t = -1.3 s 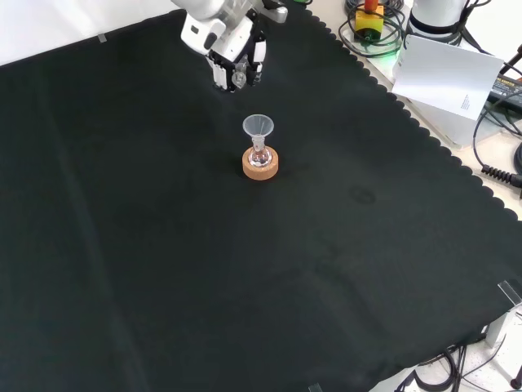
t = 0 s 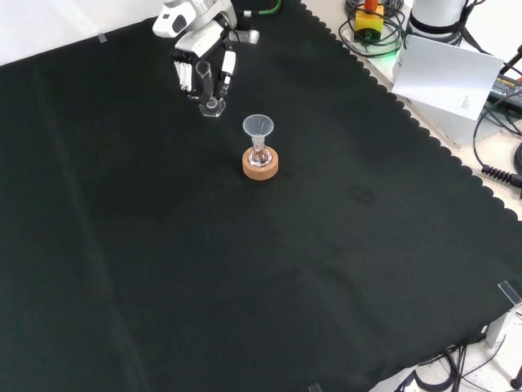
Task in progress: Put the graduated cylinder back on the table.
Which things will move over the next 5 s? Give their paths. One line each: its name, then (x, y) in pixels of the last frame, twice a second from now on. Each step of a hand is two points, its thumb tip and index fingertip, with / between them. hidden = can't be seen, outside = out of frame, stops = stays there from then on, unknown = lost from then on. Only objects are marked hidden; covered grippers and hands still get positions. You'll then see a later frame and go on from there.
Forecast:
clear glass graduated cylinder: (208, 91) (201, 102) (194, 112) (191, 118) (190, 120) (190, 121) (190, 120) stops
white five-fingered robot hand: (221, 96)/(197, 98) (212, 107)/(191, 110) (203, 118)/(186, 122) (199, 124)/(183, 127) (198, 126)/(182, 129) (198, 127)/(182, 130) (198, 127)/(182, 131) (197, 126)/(182, 130) (198, 125)/(182, 130) (198, 124)/(181, 129) (197, 122)/(176, 128)

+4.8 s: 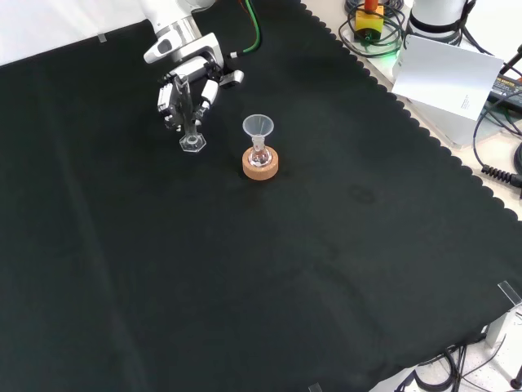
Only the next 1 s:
white five-fingered robot hand: (197, 123)/(179, 129) (199, 118)/(170, 125) (199, 106)/(156, 110)

